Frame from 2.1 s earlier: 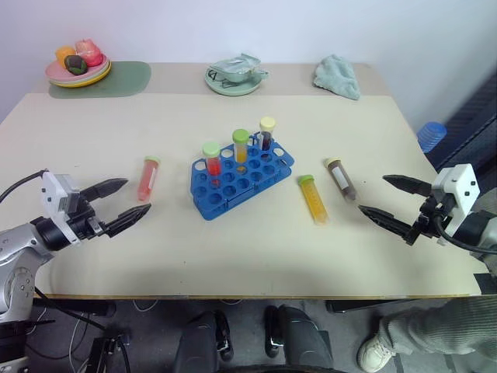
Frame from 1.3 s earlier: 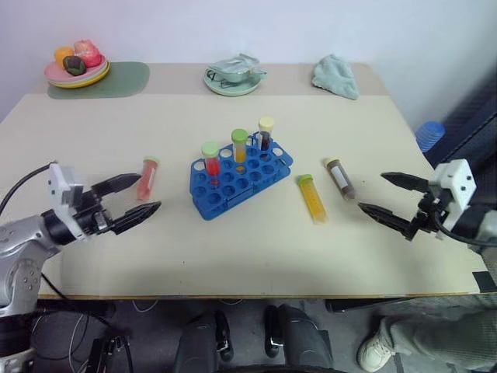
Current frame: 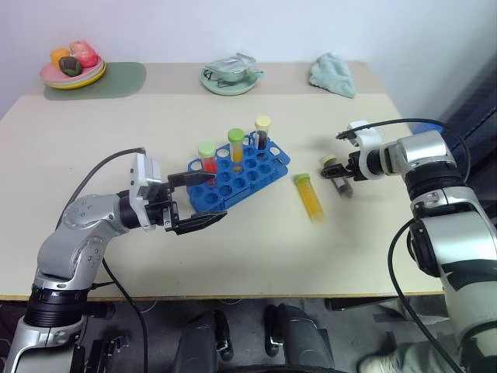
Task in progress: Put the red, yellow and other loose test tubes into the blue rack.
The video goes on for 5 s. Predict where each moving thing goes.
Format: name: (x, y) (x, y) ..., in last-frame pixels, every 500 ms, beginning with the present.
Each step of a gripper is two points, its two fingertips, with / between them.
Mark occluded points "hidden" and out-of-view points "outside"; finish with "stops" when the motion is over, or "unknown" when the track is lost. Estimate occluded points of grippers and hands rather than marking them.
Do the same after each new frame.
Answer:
brown test tube with cream cap: (338, 176) (334, 170) (298, 146) (276, 133) (274, 136) (275, 137) (281, 137) (281, 138) (277, 142) stops
yellow test tube with green cap: (309, 197) (307, 197) (305, 197) (301, 197) (294, 198) (289, 199) stops
left gripper: (216, 176)/(228, 212) (216, 177)/(228, 215) (215, 176)/(228, 214) (213, 173)/(226, 210) (211, 170)/(226, 206) (209, 168)/(225, 203) (209, 167)/(226, 201) (208, 165)/(226, 200) stops
right gripper: (331, 166)/(321, 174) (329, 157)/(318, 166) (300, 131)/(284, 139) (283, 119)/(265, 123) (283, 122)/(267, 121) (286, 125)/(272, 120) (293, 126)/(277, 120) (293, 127)/(277, 122) (287, 129)/(270, 127) (284, 131)/(267, 131) (283, 131)/(266, 131)

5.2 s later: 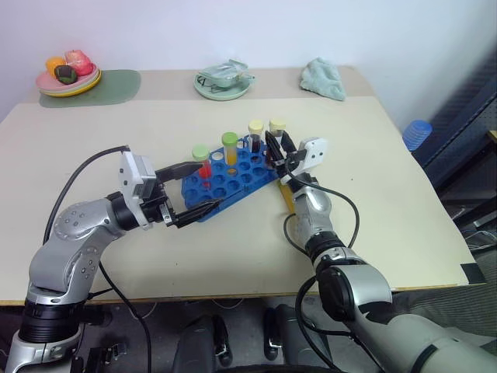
brown test tube with cream cap: (274, 145) (275, 153) (275, 153) (275, 153) (275, 153) (276, 153) stops
yellow test tube with green cap: (290, 200) (304, 198) (344, 195) (371, 194) (356, 193) (330, 194) (319, 196) (317, 196) (316, 195) (309, 194) (292, 182)
left gripper: (203, 164)/(222, 200) (205, 165)/(224, 200) (212, 175)/(227, 210) (215, 181)/(229, 216) (214, 180)/(228, 216) (214, 180)/(227, 215) (213, 180)/(227, 214) (213, 180)/(227, 214) (213, 181)/(227, 215) (212, 181)/(227, 216) (206, 181)/(222, 215)
right gripper: (283, 131)/(266, 131) (293, 110)/(261, 127) (328, 132)/(297, 146) (372, 161)/(354, 166) (378, 166)/(370, 167) (344, 176)/(337, 179) (319, 190)/(310, 193) (318, 191)/(305, 195) (318, 188)/(304, 195) (311, 185)/(297, 195) (295, 173)/(280, 184)

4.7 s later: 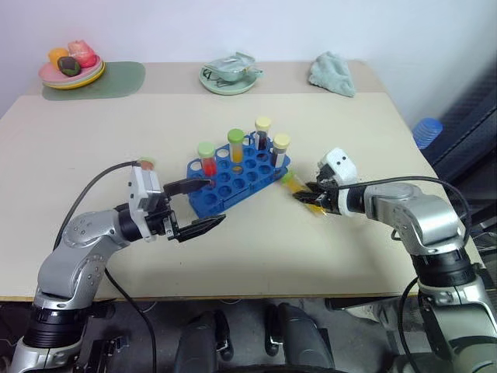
yellow test tube with green cap: (304, 194) (285, 178) (267, 165) (248, 153) (271, 174) (327, 204) (323, 208) (330, 201) (332, 195) stops
left gripper: (211, 181)/(226, 215) (203, 181)/(219, 214) (194, 181)/(212, 213) (186, 180)/(205, 212) (189, 181)/(209, 213) (200, 181)/(219, 212) (201, 181)/(219, 212) (202, 185)/(222, 215) stops
right gripper: (306, 184)/(292, 195) (289, 168)/(273, 178) (272, 156)/(255, 163) (256, 145)/(237, 148) (277, 167)/(260, 176) (327, 195)/(315, 208) (324, 197)/(313, 223) (331, 193)/(321, 219) (335, 187)/(325, 215) (335, 183)/(325, 211) (337, 185)/(329, 201)

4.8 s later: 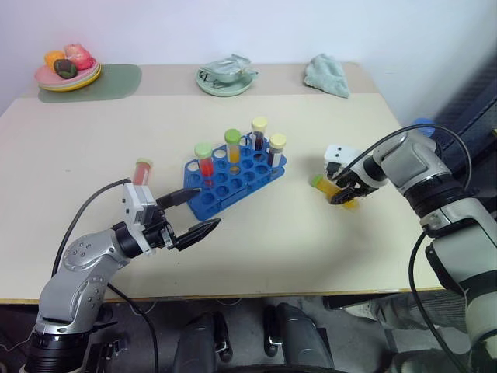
yellow test tube with green cap: (335, 192) (333, 193) (267, 167) (246, 140) (248, 154) (252, 157) (249, 166) (253, 166) (255, 166) stops
left gripper: (201, 190)/(221, 219) (202, 184)/(222, 214) (200, 186)/(219, 216) (190, 181)/(209, 211) (180, 183)/(201, 211) (179, 183)/(200, 211) (182, 183)/(201, 214) (145, 141)/(173, 156) (137, 130)/(134, 152) (148, 149)/(138, 158) (153, 163)/(139, 167)
right gripper: (338, 185)/(330, 202) (336, 186)/(328, 200) (274, 160)/(259, 178) (255, 138)/(235, 144) (256, 152)/(237, 157) (260, 155)/(241, 161) (263, 146)/(240, 167) (281, 158)/(260, 188) (281, 120)/(267, 168) stops

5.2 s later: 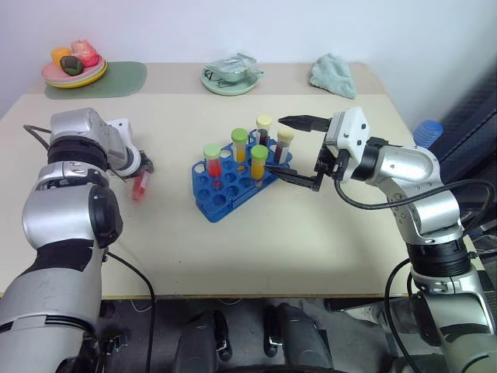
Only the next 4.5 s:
red test tube with pale green cap: (141, 180) (132, 195) (174, 167) (226, 152) (246, 173) (243, 170) (241, 173) (244, 178) (242, 182) (241, 183)
left gripper: (152, 166)/(139, 172) (142, 180)/(130, 184) (172, 152)/(184, 161) (222, 137)/(238, 145) (242, 161)/(256, 171) (239, 159)/(255, 168) (236, 163)/(251, 171) (238, 170)/(253, 178) (229, 173)/(250, 196) (218, 173)/(241, 200)
right gripper: (278, 120)/(264, 166) (282, 124)/(266, 169) (290, 125)/(272, 169) (326, 161)/(302, 198) (352, 179)/(325, 211) (358, 182)/(331, 212) (358, 181)/(330, 212) (358, 184)/(329, 214) (355, 188)/(329, 219) (349, 192)/(327, 222)

